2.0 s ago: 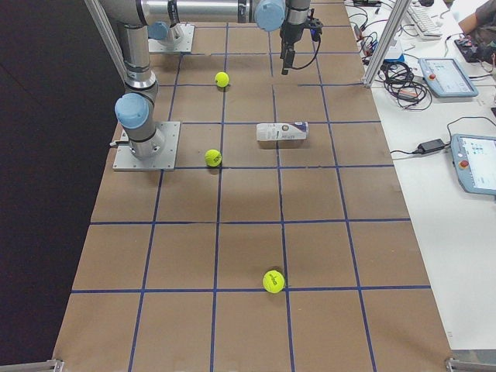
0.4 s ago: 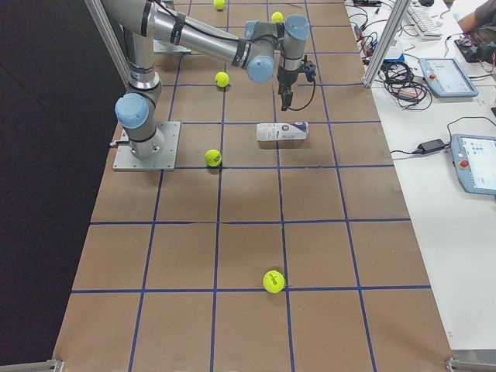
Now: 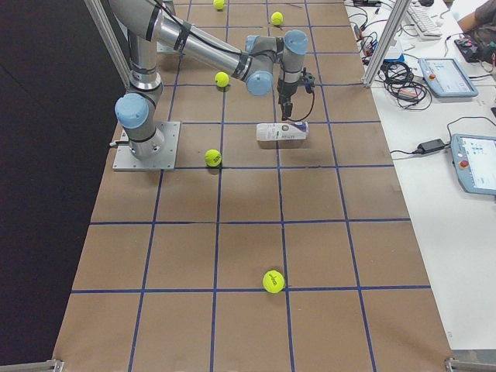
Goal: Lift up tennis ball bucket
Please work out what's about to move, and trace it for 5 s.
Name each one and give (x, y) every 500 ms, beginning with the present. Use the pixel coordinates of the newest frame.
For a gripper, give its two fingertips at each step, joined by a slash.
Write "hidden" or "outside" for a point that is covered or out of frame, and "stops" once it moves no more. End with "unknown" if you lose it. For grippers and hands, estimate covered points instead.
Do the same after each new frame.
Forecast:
white tennis ball can: (282, 132) (282, 132) (282, 132) (286, 121) (290, 106) (295, 92) (298, 77) (299, 72) (299, 74) stops
robot's right gripper: (281, 109)/(285, 125) (282, 118)/(286, 134) (282, 123)/(286, 138) (282, 127)/(285, 140) (286, 125)/(289, 135) (294, 97)/(301, 105) (295, 71)/(307, 73) (295, 69)/(307, 68) (294, 75)/(306, 73) (291, 74)/(307, 71) (292, 71)/(310, 67)

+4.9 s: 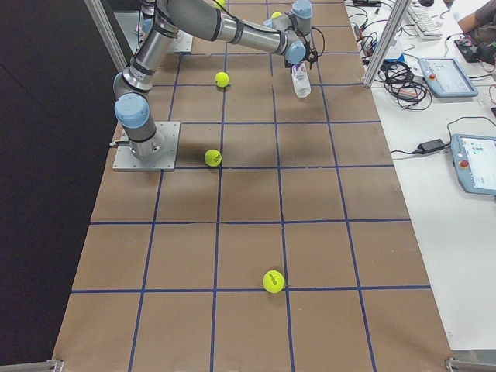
white tennis ball can: (299, 77) (299, 77) (299, 77) (299, 77) (299, 77) (299, 77) (299, 77) (300, 76) (300, 68) (300, 58) (300, 47)
robot's left gripper: outside outside (290, 8)/(294, 13) (299, 33)/(304, 35) (300, 49)/(305, 48) (296, 60)/(300, 57) (294, 64)/(299, 61) (296, 64)/(299, 63) (301, 48)/(302, 48) (302, 35)/(303, 35) (303, 23)/(303, 23)
robot's right gripper: (291, 72)/(309, 69) (300, 56)/(319, 53) (300, 47)/(318, 55) (280, 53)/(285, 68) (274, 54)/(276, 69) (276, 53)/(278, 69) (278, 54)/(279, 69) (278, 54)/(280, 69) (282, 60)/(285, 74) (279, 54)/(281, 69) (275, 51)/(276, 67)

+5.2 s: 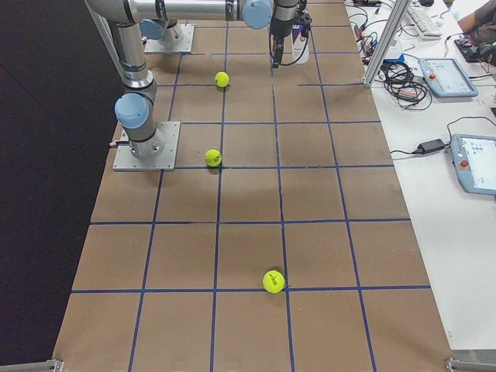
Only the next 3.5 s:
robot's left gripper: (300, 19)/(300, 20) (294, 19)/(294, 20) (296, 25)/(295, 26) (295, 26)/(293, 28) (299, 17)/(292, 26) outside/(281, 5) outside outside

